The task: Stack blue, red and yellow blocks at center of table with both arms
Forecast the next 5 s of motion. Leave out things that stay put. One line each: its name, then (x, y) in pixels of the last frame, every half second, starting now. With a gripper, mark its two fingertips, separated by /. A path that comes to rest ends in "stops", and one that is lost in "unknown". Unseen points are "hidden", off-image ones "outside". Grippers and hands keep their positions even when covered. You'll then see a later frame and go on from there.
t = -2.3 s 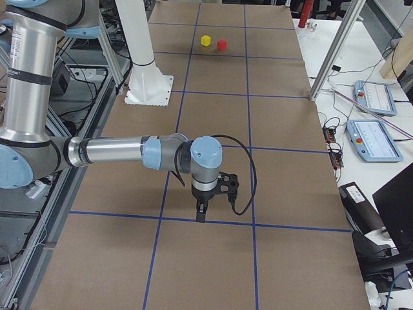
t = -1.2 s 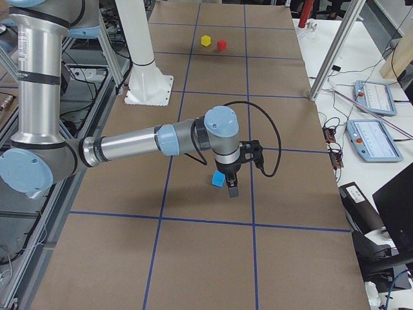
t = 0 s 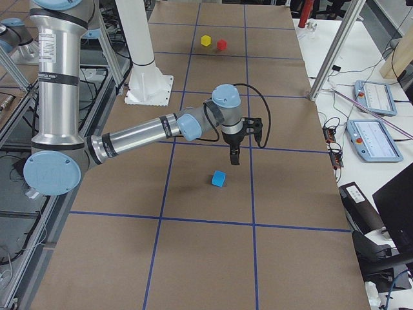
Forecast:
blue block: (219, 178) (219, 178) (219, 178) (219, 177) (220, 174) (233, 146) (234, 116) (235, 87) (233, 86) (230, 90) (229, 91)
robot's right gripper: (238, 146)/(237, 164) (224, 158)/(218, 173) (220, 169)/(215, 184) (222, 171)/(217, 185) (222, 172)/(220, 181) (234, 141)/(236, 148) (236, 102)/(238, 109) (235, 81)/(236, 87) (230, 86)/(231, 91) (230, 87)/(231, 93) (237, 77)/(239, 87)

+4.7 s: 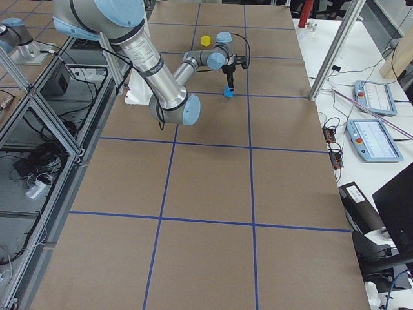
red block: hidden (221, 45) (221, 45) (221, 45) (221, 45) (221, 45) (222, 45) (223, 43) (231, 47) (238, 52) (236, 63)
robot's left gripper: outside outside outside/(239, 4) (237, 21)/(232, 25) (229, 38)/(223, 42) (226, 42)/(219, 47) (223, 45)/(216, 49) (222, 46)/(218, 48) (232, 44)/(228, 48) (239, 55)/(237, 59) (234, 74)/(232, 80)
robot's right gripper: (231, 83)/(232, 91) (244, 75)/(246, 86) (263, 85)/(267, 97) (264, 117)/(272, 131) (257, 146)/(267, 164) (256, 150)/(266, 168) (257, 150)/(266, 168) (257, 150)/(266, 168) (253, 157)/(261, 175) (243, 169)/(250, 188) (243, 170)/(249, 189)

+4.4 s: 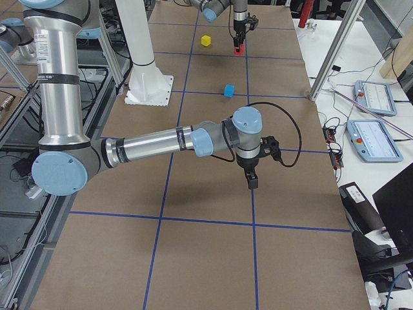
red block: (239, 50) (236, 61) (234, 72) (231, 81) stops
robot's left gripper: (239, 51)/(236, 54) (235, 72)/(233, 77) (232, 78)/(229, 83) (232, 81)/(229, 86) (232, 79)/(228, 87) (233, 72)/(228, 80) (230, 43)/(223, 50) (217, 30)/(210, 35) (210, 32)/(205, 36) (207, 39)/(201, 45) (208, 36)/(202, 41)

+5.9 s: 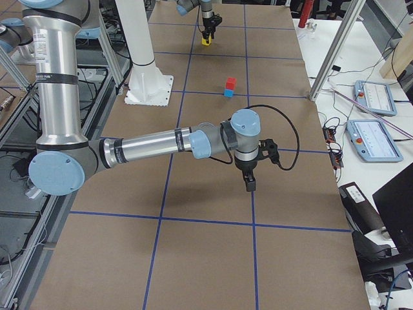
yellow block: (206, 40) (210, 40) (213, 39) (220, 48) (228, 60) (233, 68) (231, 72) (230, 75) stops
robot's left gripper: (210, 41)/(205, 45) (209, 42)/(206, 45) (214, 41)/(211, 44) (229, 48)/(226, 52) (240, 61)/(237, 65) (237, 71)/(234, 75) (235, 75)/(231, 80) stops

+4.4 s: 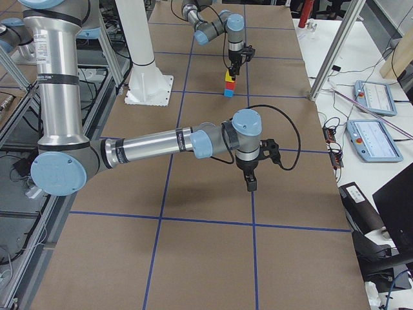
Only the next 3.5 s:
robot's left gripper: (235, 77)/(232, 82) (235, 77)/(232, 82) (237, 73)/(232, 81) (241, 55)/(235, 63) (246, 16)/(237, 22) outside/(231, 0) outside outside
robot's right gripper: (244, 169)/(250, 189) (244, 169)/(251, 189) (244, 170)/(250, 190) (243, 172)/(249, 192) (241, 176)/(247, 196) (240, 179)/(245, 200) (229, 189)/(233, 211) (226, 192)/(230, 214)

